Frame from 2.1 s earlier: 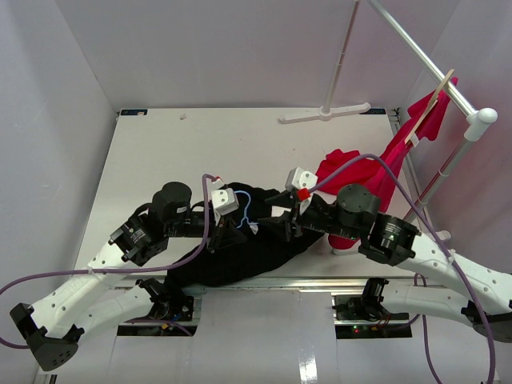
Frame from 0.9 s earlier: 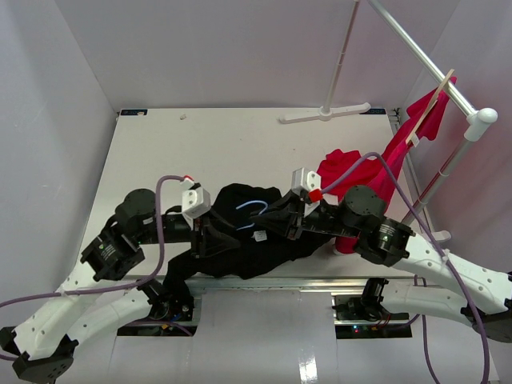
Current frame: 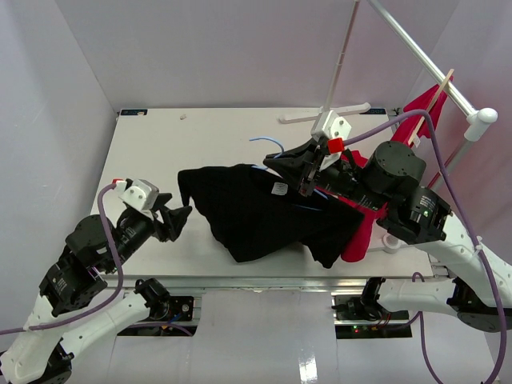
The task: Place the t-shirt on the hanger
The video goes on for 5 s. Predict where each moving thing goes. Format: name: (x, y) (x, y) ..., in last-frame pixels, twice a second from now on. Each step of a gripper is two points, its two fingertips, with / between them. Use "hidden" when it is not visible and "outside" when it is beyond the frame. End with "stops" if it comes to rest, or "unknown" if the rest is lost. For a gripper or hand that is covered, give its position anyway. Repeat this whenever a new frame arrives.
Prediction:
black t-shirt: (269, 210) (270, 213) (271, 214) (265, 214) (274, 209) (268, 230) (256, 239) (258, 243) (255, 245) (249, 246) (249, 246)
light blue hanger: (276, 178) (283, 181) (290, 181) (284, 176) (277, 169) (264, 194) (250, 210) (252, 219) (249, 227) (241, 235) (239, 231)
robot's left gripper: (173, 194)/(192, 206) (172, 192)/(190, 203) (169, 194)/(169, 194) (157, 193)/(157, 193) (149, 184)/(171, 191) (207, 182)/(218, 206) (235, 207)/(237, 213) (239, 219)/(239, 219) (237, 225)/(237, 225) (224, 235)/(224, 235) (225, 236)/(225, 236)
robot's right gripper: (264, 159)/(265, 158) (273, 164)/(274, 163) (282, 160)/(283, 159) (282, 153)/(282, 152) (267, 147)/(268, 147) (246, 187)/(246, 186) (239, 196)/(239, 195) (241, 204)/(241, 204) (253, 215)/(256, 189) (277, 240)/(278, 209) (278, 241)/(278, 233)

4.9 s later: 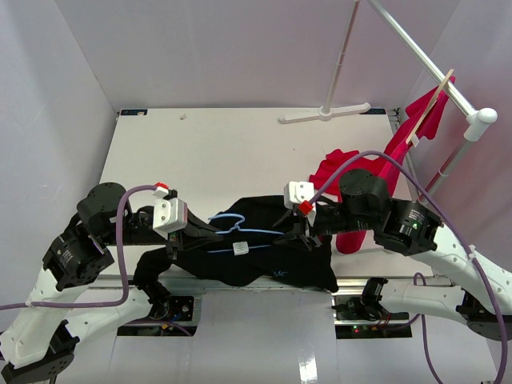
black t-shirt: (248, 246) (251, 242) (254, 204) (274, 182) (303, 161) (326, 151) (335, 150) (343, 148) (344, 151) stops
light blue hanger: (240, 236) (237, 210) (257, 151) (305, 114) (340, 85) (375, 72) (393, 73) (394, 77) (400, 84) (401, 92) (401, 94)
robot's left gripper: (224, 236)/(224, 236) (224, 202)/(230, 234) (192, 165)/(219, 184) (176, 174)/(205, 185) (168, 177)/(197, 189) (168, 185)/(197, 197) (173, 193)/(201, 207) (176, 196)/(203, 211) (179, 199)/(205, 214) stops
robot's right gripper: (273, 241)/(273, 227) (280, 228)/(280, 227) (288, 180)/(289, 179) (306, 154)/(307, 154) (321, 127)/(322, 127) (349, 109)/(350, 109) (368, 109)/(368, 109) (369, 109)/(369, 110) (377, 114)/(378, 114) (377, 120)/(382, 122) (364, 81)/(395, 97)

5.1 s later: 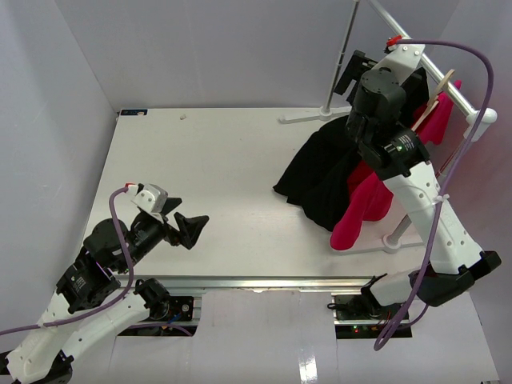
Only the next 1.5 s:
robot's left gripper: (183, 199)/(208, 215) (199, 195)/(221, 213) (205, 206)/(224, 225) (201, 213)/(218, 232)
robot's right gripper: (354, 73)/(388, 86) (283, 147)/(310, 136) (290, 214)/(307, 195) (291, 232)/(305, 212)

